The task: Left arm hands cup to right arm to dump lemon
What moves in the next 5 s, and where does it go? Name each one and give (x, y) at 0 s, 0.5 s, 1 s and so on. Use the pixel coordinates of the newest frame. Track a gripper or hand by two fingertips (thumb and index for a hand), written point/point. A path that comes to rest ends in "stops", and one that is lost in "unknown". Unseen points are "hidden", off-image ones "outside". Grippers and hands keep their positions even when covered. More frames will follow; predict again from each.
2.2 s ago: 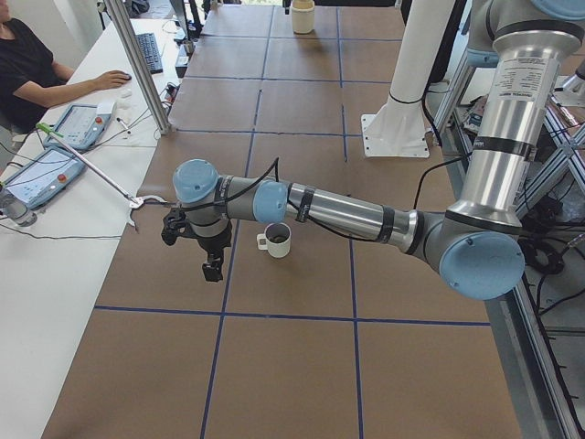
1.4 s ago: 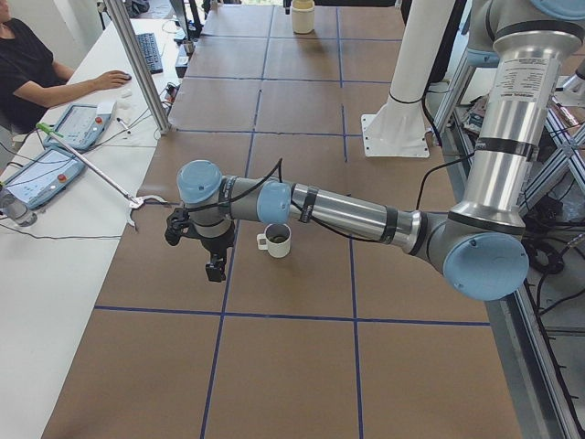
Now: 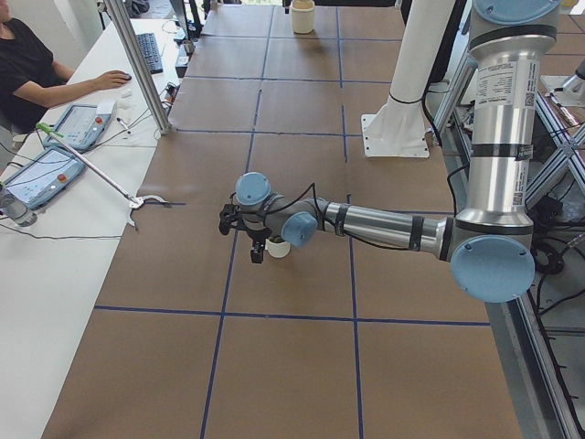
white mug: (276, 241) (276, 241) (275, 236) (272, 229) (265, 204) (250, 150) (248, 119) (250, 94) (256, 82) (262, 77) (269, 75)
eyeglasses: hidden hidden hidden hidden hidden hidden hidden hidden (9, 5) (20, 11) (38, 21)
hand on the left: (122, 73)/(131, 76) (122, 73)/(131, 76) (122, 73)/(131, 76) (122, 73)/(131, 76) (122, 73)/(131, 76) (122, 73)/(131, 76) (122, 73)/(131, 76) (114, 69)/(124, 71) (92, 55)/(101, 56) (80, 51)/(88, 51) (73, 51)/(80, 51)
robot's left gripper: (260, 259)/(265, 234) (276, 255)/(278, 229) (284, 257)/(286, 234) (284, 247)/(284, 241) (262, 215)/(262, 214) (256, 157)/(256, 156) (263, 121)/(262, 121) (254, 95)/(253, 94) (260, 80)/(260, 80) (276, 77)/(275, 77) (284, 76)/(283, 75)
robot's right gripper: (288, 16)/(285, 10) (288, 16)/(286, 10) (289, 17)/(286, 10) (289, 17)/(286, 10) (286, 19)/(284, 13) (277, 42)/(277, 36) (268, 57)/(267, 51) (275, 73)/(271, 64) (283, 83)/(278, 71) stops

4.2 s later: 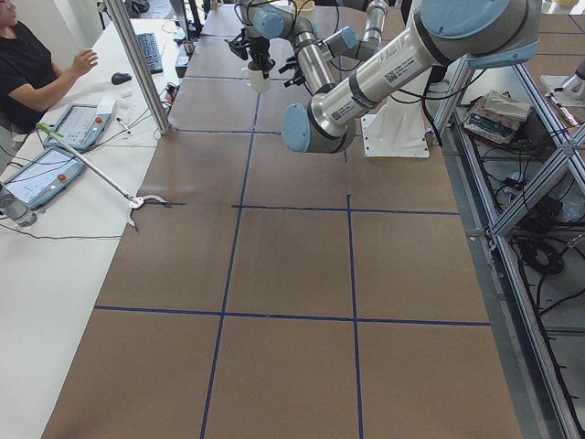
white mug: (258, 78) (265, 76) (272, 75) (278, 73) (279, 72) hidden hidden hidden hidden hidden hidden
eyeglasses: (9, 5) (26, 14) (44, 24) (61, 34) (68, 37) stops
hand on the left: (84, 50)/(93, 50) (78, 51)/(85, 51) (71, 51)/(78, 51) (64, 51)/(70, 52) (37, 28)/(42, 26) (23, 16)/(28, 13) stops
robot's left gripper: (267, 79)/(267, 78) (279, 77)/(279, 76) (285, 75)/(284, 75) (287, 75)/(286, 74) (288, 73)/(288, 72) (292, 74)/(285, 68) (289, 62)/(275, 49) (274, 65)/(260, 51) (271, 73)/(257, 58) (266, 79)/(252, 63) (264, 80)/(250, 65)
robot's right gripper: (284, 86)/(279, 73) (283, 86)/(278, 72) (283, 86)/(278, 72) (283, 86)/(278, 72) (282, 86)/(277, 72) (283, 86)/(278, 74) (282, 85)/(278, 72) (272, 69)/(272, 60) (262, 43)/(262, 39) (267, 18)/(269, 17) (276, 4)/(281, 10)

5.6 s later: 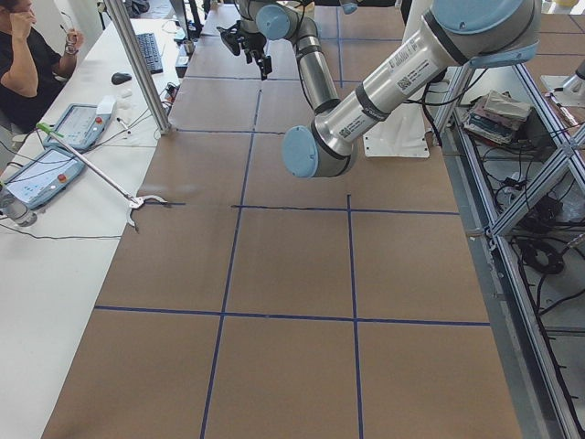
eyeglasses: (70, 37) (70, 37) (69, 36) (66, 32) (63, 28) (55, 24) (44, 21) (42, 22) (32, 13) (21, 8) (10, 4)
hand on the left: (16, 16)/(26, 13) (23, 12)/(29, 9) (31, 10)/(33, 5) (41, 24)/(45, 21) (51, 38)/(57, 38) (48, 39)/(54, 39) (37, 30)/(42, 29) (38, 25)/(45, 24) (59, 38)/(64, 38) (78, 51)/(83, 52) (96, 64)/(102, 65)
hand on the right: (69, 35)/(70, 30) (69, 35)/(70, 30) (68, 35)/(70, 30) (66, 34)/(68, 29) (64, 33)/(67, 28) (57, 30)/(59, 24) (49, 25)/(48, 19) (49, 23)/(48, 17) (51, 24)/(57, 21) outside outside
robot's left gripper: (264, 80)/(250, 65) (264, 79)/(250, 64) (264, 78)/(250, 63) (264, 78)/(250, 63) (264, 76)/(251, 61) (264, 76)/(250, 60) (263, 77)/(250, 61) (262, 75)/(249, 59) (258, 67)/(246, 51) (253, 67)/(243, 51) (255, 62)/(246, 46)
robot's right gripper: outside/(295, 9) outside/(300, 6) outside/(302, 2) outside outside outside outside/(275, 3) outside/(258, 12) (237, 15)/(245, 25) (237, 46)/(243, 46) (252, 72)/(254, 64)

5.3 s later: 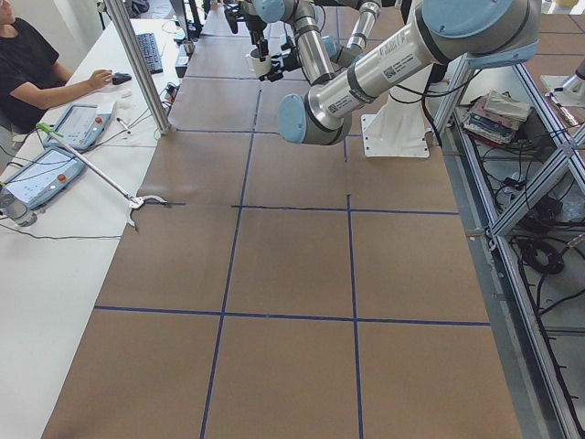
white mug: (260, 63) (263, 65) (267, 67) (269, 68) (268, 68) (267, 67) (265, 67) (251, 77) (238, 96) (238, 145) (252, 192)
robot's left gripper: (262, 62)/(254, 46) (269, 67)/(262, 52) (273, 71)/(266, 57) (273, 71)/(268, 60) (273, 72)/(269, 64) (271, 71)/(271, 71) (269, 70)/(269, 69) (252, 68)/(252, 67) (240, 98)/(240, 97) (235, 150)/(235, 149) (252, 212)/(252, 211)
robot's right gripper: (259, 79)/(260, 68) (267, 83)/(266, 70) (267, 83)/(267, 70) (267, 83)/(266, 70) (267, 83)/(266, 69) (266, 83)/(266, 69) (269, 87)/(268, 72) (272, 93)/(271, 77) (261, 87)/(260, 73) (247, 70)/(246, 58) (239, 45)/(240, 36)

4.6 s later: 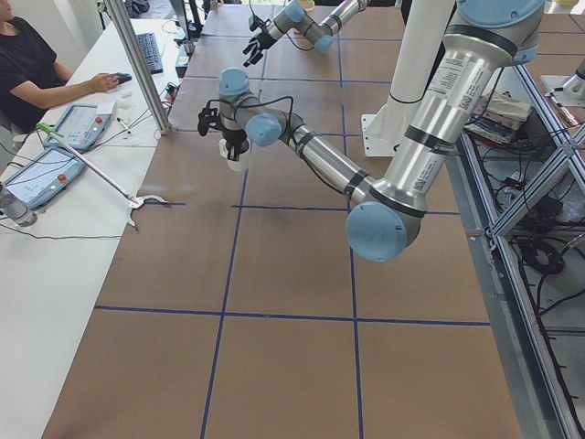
white mug: (238, 155) (256, 200) (269, 235) (271, 245) (271, 245) (271, 245) (271, 245) (271, 245) (271, 245) hidden hidden
robot's left gripper: (236, 163)/(236, 161) (257, 221)/(257, 220) (270, 241)/(270, 240) (271, 251)/(270, 247) (269, 248)/(267, 231) (256, 244)/(256, 217) (257, 271)/(263, 240) (269, 281)/(275, 249) (281, 289)/(285, 257) (296, 299)/(298, 266) (290, 297)/(294, 265)
robot's right gripper: (244, 65)/(244, 54) (239, 41)/(240, 32) (242, 37)/(243, 29) (244, 37)/(245, 28) (244, 17)/(245, 9) outside outside (289, 1)/outside (291, 5)/outside (294, 9)/(295, 3) (297, 9)/(297, 4)

